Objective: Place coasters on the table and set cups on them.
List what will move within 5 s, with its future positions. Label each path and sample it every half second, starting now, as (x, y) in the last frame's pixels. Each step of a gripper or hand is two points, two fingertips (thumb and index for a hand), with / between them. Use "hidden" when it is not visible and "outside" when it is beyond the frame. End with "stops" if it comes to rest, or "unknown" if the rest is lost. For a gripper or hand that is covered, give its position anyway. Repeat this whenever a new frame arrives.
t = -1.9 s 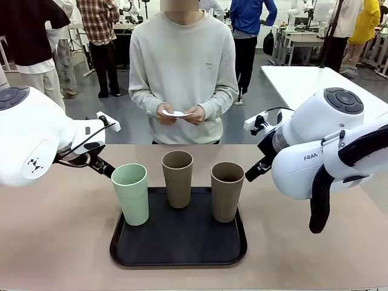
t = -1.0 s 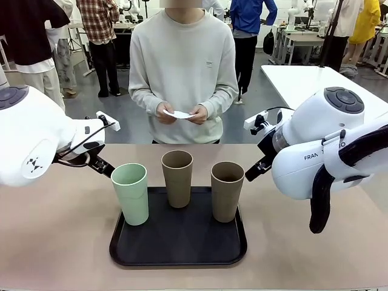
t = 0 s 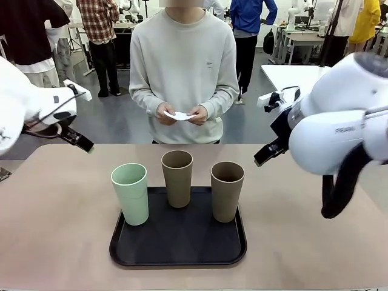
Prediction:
white paper coaster: (184, 116) (183, 116) (183, 116) (183, 116) (183, 116) (183, 117) (185, 118) (193, 122) (233, 141) (299, 169) (300, 173)
hand on the right: (188, 115)/(186, 120) (188, 114)/(186, 119) (189, 113)/(187, 119) (189, 114)/(187, 119) (191, 114)/(188, 119) (194, 114)/(190, 120) (194, 116)/(191, 120) (203, 121)/(200, 125) (241, 140)/(243, 144) (300, 163)/(310, 158) (293, 157)/(306, 155)
robot's left gripper: (91, 151)/(69, 139) (63, 166)/(39, 149) (62, 163)/(39, 149) (38, 122)/(35, 132) (14, 140)/(7, 160) (7, 140)/outside (3, 126)/outside (11, 129)/(4, 158) stops
robot's right gripper: (280, 152)/(257, 163) (320, 175)/(291, 192) (319, 170)/(291, 182) (347, 133)/(343, 110) outside outside outside stops

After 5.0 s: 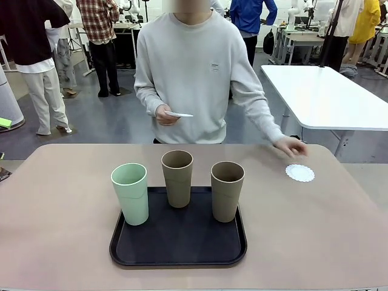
white paper coaster: (179, 115) (178, 114) (165, 117) (167, 117) (176, 118) (181, 116) stops
hand on the left: (171, 112)/(179, 118) (169, 112)/(176, 118) (158, 116)/(164, 121) (161, 116)/(167, 121) (169, 117)/(174, 122) (174, 115)/(179, 120) (176, 113)/(181, 118) stops
hand on the right: (293, 157)/(306, 155) (182, 112)/(176, 119) (171, 115)/(165, 122) (173, 115)/(168, 122) (182, 116)/(176, 122) (187, 114)/(181, 120) (189, 113)/(183, 118) stops
robot's right gripper: outside outside outside outside outside/(384, 161) (340, 165)/(323, 169) (308, 188)/(293, 200) (307, 196)/(292, 211) (302, 187)/(291, 203) (295, 156)/(300, 174) (278, 184)/(303, 207)

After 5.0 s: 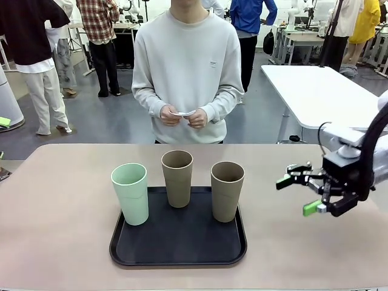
robot's right gripper: (278, 184)/(303, 207) (268, 194)/(283, 216) (265, 189)/(275, 209) (264, 185)/(273, 205) (253, 182)/(260, 203) (247, 177)/(254, 198) (241, 179)/(246, 199) (235, 182)/(241, 202) (228, 185)/(234, 206) (218, 189)/(221, 199) (218, 187)/(222, 203)

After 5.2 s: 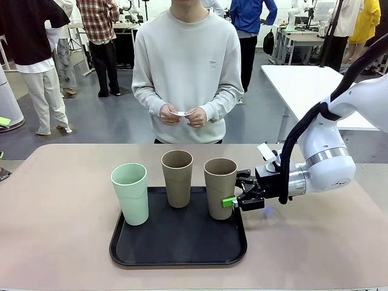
brown cup: (220, 188) (225, 158) (230, 130) (257, 125) (330, 98) (354, 91) (361, 90) (340, 111) (326, 131) (319, 139) (313, 143)
robot's right gripper: (217, 188)/(220, 202) (221, 157)/(225, 174) (226, 131)/(230, 147) (240, 129)/(243, 144) (329, 99)/(330, 112) (357, 94)/(357, 104) (356, 94)/(356, 104) (330, 113)/(330, 125) (324, 128)/(325, 140) (313, 142)/(314, 153) (310, 143)/(311, 153)

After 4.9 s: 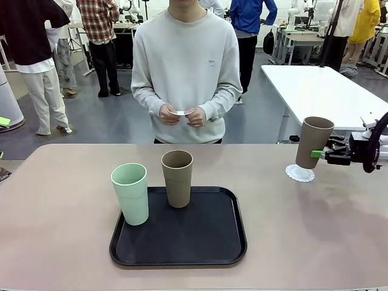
brown cup: (313, 142) (313, 143) (313, 145) (310, 150) (309, 153) stops
robot's right gripper: (310, 142)/(311, 153) (310, 143)/(311, 154) (309, 144)/(311, 155) (305, 149)/(308, 162) (304, 152)/(307, 165) (303, 153)/(306, 166) (305, 152)/(309, 167) (305, 153)/(309, 167) (307, 156)/(310, 170) (316, 159)/(321, 172) (331, 151)/(329, 164)

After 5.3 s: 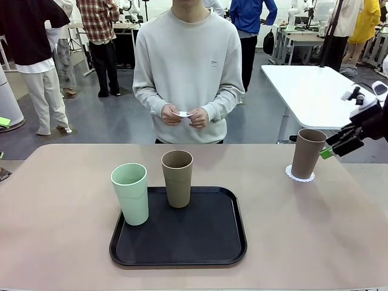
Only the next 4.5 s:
hand on the left: (178, 113)/(182, 118) (178, 113)/(182, 118) (178, 113)/(182, 118) (178, 113)/(182, 118) (178, 113)/(181, 118) (178, 114)/(181, 119) (178, 114)/(181, 119) (177, 114)/(181, 119) (176, 115)/(180, 120) (169, 120)/(172, 125)
robot's right gripper: (328, 144)/(322, 156) (330, 135)/(318, 147) (352, 138)/(330, 152) (350, 137)/(329, 150) (351, 137)/(329, 150) (362, 138)/(339, 143) outside outside outside outside

